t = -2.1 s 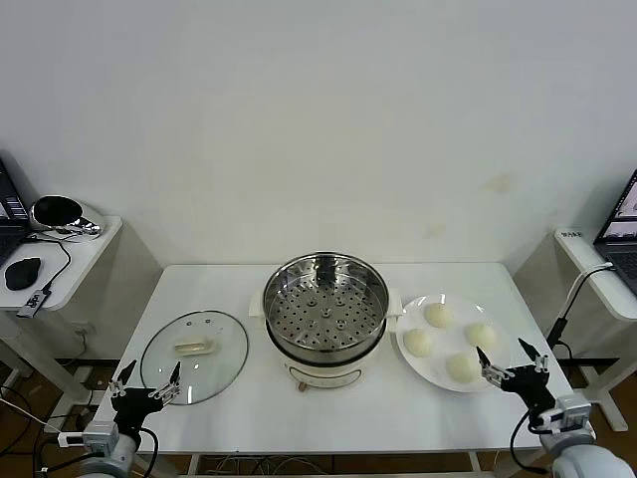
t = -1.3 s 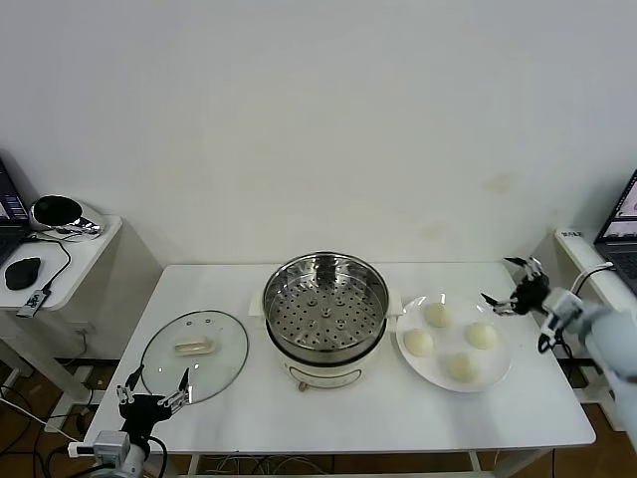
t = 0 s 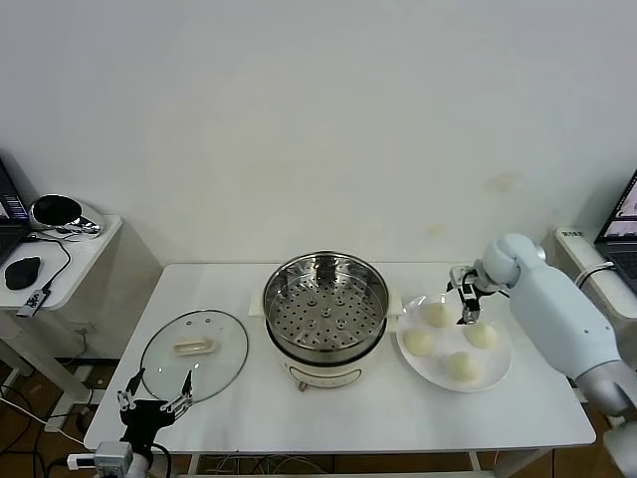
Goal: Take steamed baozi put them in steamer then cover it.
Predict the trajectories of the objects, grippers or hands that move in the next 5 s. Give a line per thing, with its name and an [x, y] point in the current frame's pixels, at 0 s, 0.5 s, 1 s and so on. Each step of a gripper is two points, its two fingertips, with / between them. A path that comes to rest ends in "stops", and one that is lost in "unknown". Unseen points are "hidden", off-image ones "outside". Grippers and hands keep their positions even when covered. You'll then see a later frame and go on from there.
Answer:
white baozi: [439, 315] [439, 315] [439, 314] [438, 312] [443, 302] [410, 263] [348, 244] [327, 263] [324, 273] [322, 279] [322, 281]
robot's right gripper: [447, 293]/[455, 324] [438, 295]/[445, 325] [439, 299]/[445, 327] [441, 300]/[445, 320] [445, 279]/[448, 299] [396, 227]/[403, 248] [333, 240]/[351, 256] [316, 259]/[339, 267] [314, 271]/[336, 277] [311, 276]/[334, 282] [313, 262]/[345, 278]

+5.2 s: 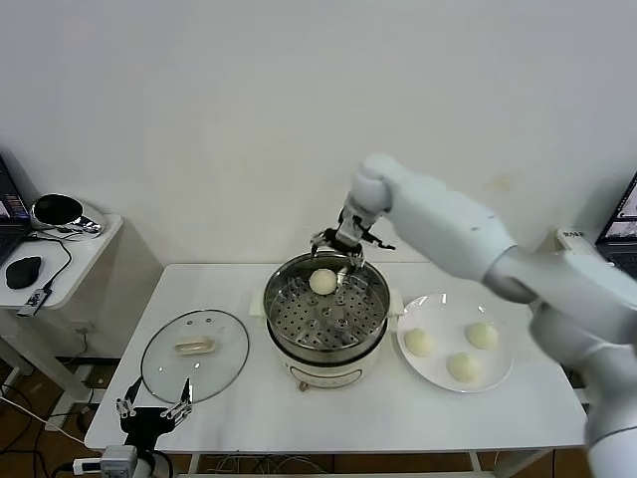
white baozi: [419, 342] [419, 342] [419, 342] [419, 342] [419, 342] [419, 342] [418, 341] [420, 336] [431, 311] [416, 279] [359, 279]
robot's left gripper: [144, 374]/[190, 376] [149, 372]/[195, 374] [151, 376]/[197, 378] [150, 382]/[196, 384] [150, 386]/[196, 388] [152, 387]/[197, 388] [151, 388]/[196, 389] [151, 387]/[197, 389] [153, 380]/[198, 381] [141, 371]/[188, 371] [140, 363]/[188, 363]
robot's right gripper: [324, 242]/[353, 266] [414, 235]/[427, 272] [451, 289]/[458, 324] [439, 314]/[446, 347] [427, 321]/[433, 353] [422, 324]/[428, 357] [422, 327]/[427, 355] [424, 327]/[428, 348] [441, 292]/[446, 315] [417, 261]/[422, 284] [353, 269]/[358, 290]

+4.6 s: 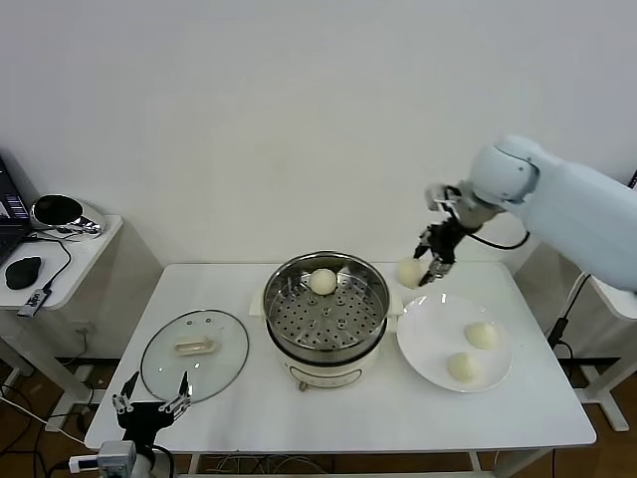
white baozi: [411, 273] [346, 281] [303, 296] [286, 310] stops
robot's left gripper: [140, 369]/[187, 369] [139, 362]/[187, 362] [141, 359]/[189, 358] [141, 358]/[189, 357] [140, 359]/[189, 357] [150, 356]/[197, 355] [156, 365]/[202, 365] [161, 373]/[207, 374] [160, 377]/[206, 378] [159, 380]/[205, 380] [161, 383]/[206, 383]
robot's right gripper: [405, 260]/[410, 283] [343, 272]/[347, 293] [301, 288]/[305, 309] [290, 299]/[294, 320] [288, 287]/[294, 318] [334, 255]/[343, 288] [419, 269]/[429, 304] [454, 316]/[462, 351] [463, 342]/[471, 377] [462, 347]/[470, 381] [463, 349]/[471, 382]

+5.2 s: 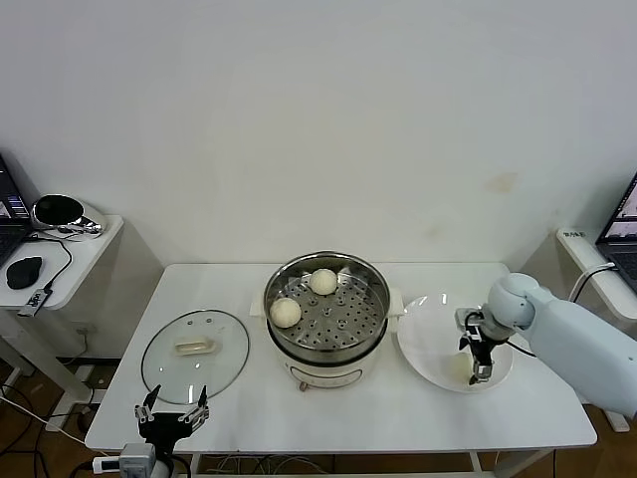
white baozi: [463, 366] [461, 365] [458, 336] [412, 268] [377, 276] [344, 304] [328, 328] [323, 336] stops
robot's left gripper: [162, 383]/[206, 383] [162, 383]/[206, 383] [161, 379]/[206, 379] [148, 374]/[194, 372] [140, 370]/[188, 367] [141, 369]/[189, 366] [144, 369]/[191, 365] [145, 371]/[191, 367] [146, 371]/[193, 368] [153, 367]/[199, 366] [157, 368]/[203, 367]
robot's right gripper: [464, 350]/[471, 383] [465, 354]/[470, 376] [455, 317]/[461, 338] [402, 247]/[418, 266] [343, 259]/[367, 268] [322, 299]/[347, 301] [317, 327]/[342, 327] [314, 335]/[338, 335] [304, 325]/[342, 328] [340, 274]/[375, 296] [441, 260]/[455, 296]

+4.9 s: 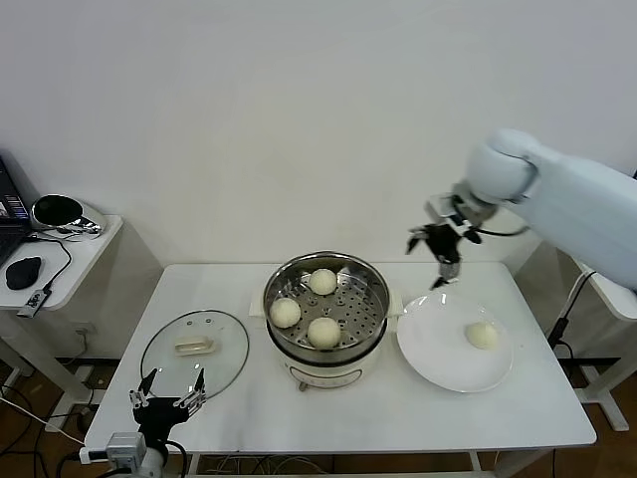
white baozi: [482, 335] [482, 335] [482, 335] [482, 335] [481, 334] [480, 333] [478, 318] [456, 280] [407, 258] [367, 271] [354, 290]
robot's left gripper: [158, 366]/[204, 366] [161, 377]/[206, 377] [160, 385]/[205, 384] [161, 391]/[205, 390] [163, 394]/[207, 393] [164, 395]/[207, 394] [165, 391]/[208, 390] [161, 377]/[205, 378] [154, 370]/[199, 372] stops
robot's right gripper: [424, 256]/[441, 291] [485, 283]/[493, 318] [493, 308]/[501, 341] [486, 318]/[494, 349] [480, 318]/[489, 349] [480, 322]/[486, 345] [483, 314]/[487, 333] [454, 261]/[458, 280] [401, 244]/[407, 263] [365, 264]/[371, 283] [354, 283]/[359, 301]

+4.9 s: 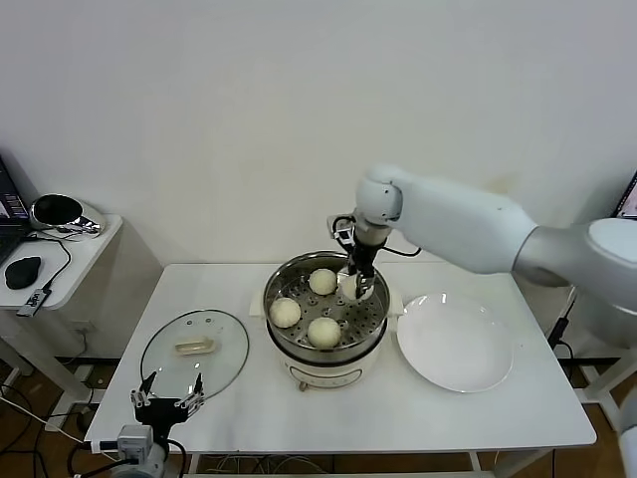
robot's left gripper: [157, 369]/[201, 371] [160, 370]/[204, 371] [160, 371]/[204, 372] [162, 365]/[206, 365] [163, 360]/[208, 358] [163, 358]/[208, 357] [152, 339]/[198, 342] [156, 315]/[187, 334] [176, 327]/[189, 350] [174, 327]/[184, 350] [175, 321]/[185, 343]
robot's right gripper: [354, 280]/[360, 297] [352, 290]/[357, 308] [350, 281]/[359, 311] [364, 254]/[369, 288] [404, 196]/[389, 232] [455, 202]/[420, 223] [503, 282]/[466, 281] [520, 326]/[481, 319] [523, 340]/[484, 332] [526, 346]/[487, 338] [530, 349]/[490, 341]

